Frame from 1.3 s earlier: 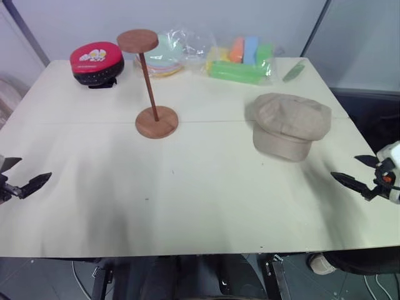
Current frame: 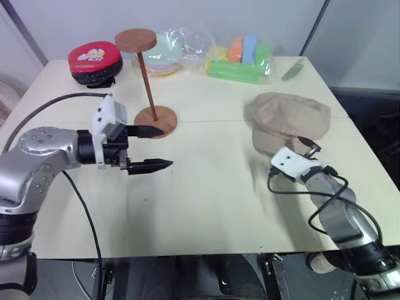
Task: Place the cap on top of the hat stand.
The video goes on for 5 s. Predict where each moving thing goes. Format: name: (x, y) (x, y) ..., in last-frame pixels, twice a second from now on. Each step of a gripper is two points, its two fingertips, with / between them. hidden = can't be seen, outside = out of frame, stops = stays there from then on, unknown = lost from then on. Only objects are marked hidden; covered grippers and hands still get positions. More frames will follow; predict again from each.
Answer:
beige cap: (291, 125) (288, 122) (278, 76) (151, 14) (125, 40) (131, 69) (132, 70) (132, 70) (132, 67) (128, 65) (132, 65)
left gripper: (164, 133)/(173, 163) (168, 127)/(178, 156) (123, 102)/(144, 123) (44, 89)/(77, 101) (36, 86)/(70, 98) (67, 90)/(98, 110) (119, 96)/(141, 126) (149, 94)/(157, 121) (143, 96)/(143, 107) (125, 93)/(122, 104) (121, 93)/(126, 107)
right gripper: (298, 137)/(277, 156) (285, 135)/(279, 144) (281, 86)/(279, 92) (184, 16)/(184, 23) (157, 43)/(158, 51) (167, 82)/(166, 102) (206, 98)/(199, 129) (249, 98)/(241, 125) (259, 83)/(249, 109) (258, 85)/(248, 111) (255, 86)/(245, 112)

